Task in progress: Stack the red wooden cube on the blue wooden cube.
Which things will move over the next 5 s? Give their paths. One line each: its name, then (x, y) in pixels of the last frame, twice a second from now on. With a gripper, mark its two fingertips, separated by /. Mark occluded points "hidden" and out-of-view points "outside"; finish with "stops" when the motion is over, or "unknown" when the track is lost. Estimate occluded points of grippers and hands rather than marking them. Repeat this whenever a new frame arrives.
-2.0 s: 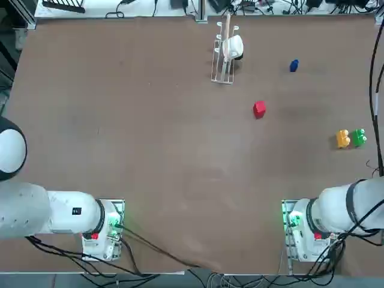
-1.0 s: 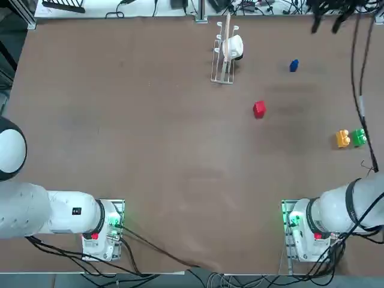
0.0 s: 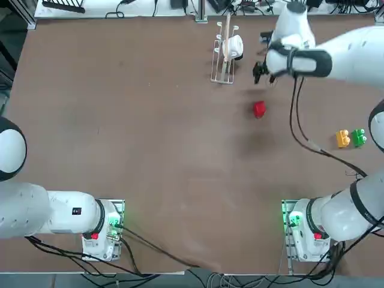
red wooden cube: (259, 109) (259, 109) (259, 109) (259, 109) (259, 109) (259, 109) (259, 109) (260, 107) (271, 90) (290, 69) (307, 55)
right black gripper: (256, 83)/(271, 83) (255, 98)/(270, 96) (254, 106)/(269, 104) (252, 109)/(266, 108) (252, 110)/(266, 109) (252, 111)/(266, 110) (252, 112)/(265, 110) (254, 110)/(266, 109) (266, 92)/(277, 91) (284, 71)/(296, 70) (301, 56)/(313, 53)

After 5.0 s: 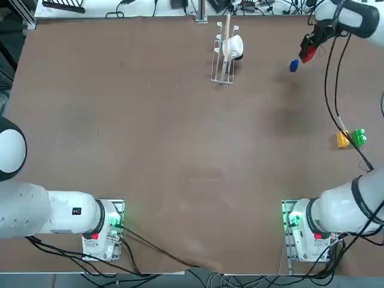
red wooden cube: (307, 55) (306, 52) (305, 55) (303, 56) (300, 58) stops
right black gripper: (301, 56)/(313, 53) (300, 53)/(311, 51) (299, 56)/(310, 53) (296, 58)/(308, 54) (294, 60)/(305, 56) (293, 60)/(305, 56) (292, 60)/(304, 56) (292, 60)/(304, 56) (292, 60)/(304, 56) (292, 58)/(305, 53) (293, 55)/(306, 49)

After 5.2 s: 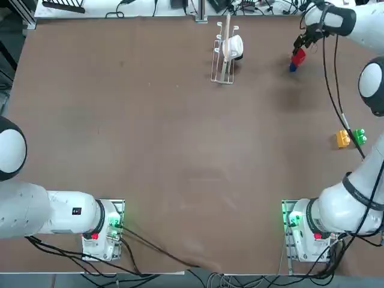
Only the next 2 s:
right black gripper: (294, 54)/(307, 47) (298, 42)/(312, 34) (302, 27)/(318, 21) outside outside

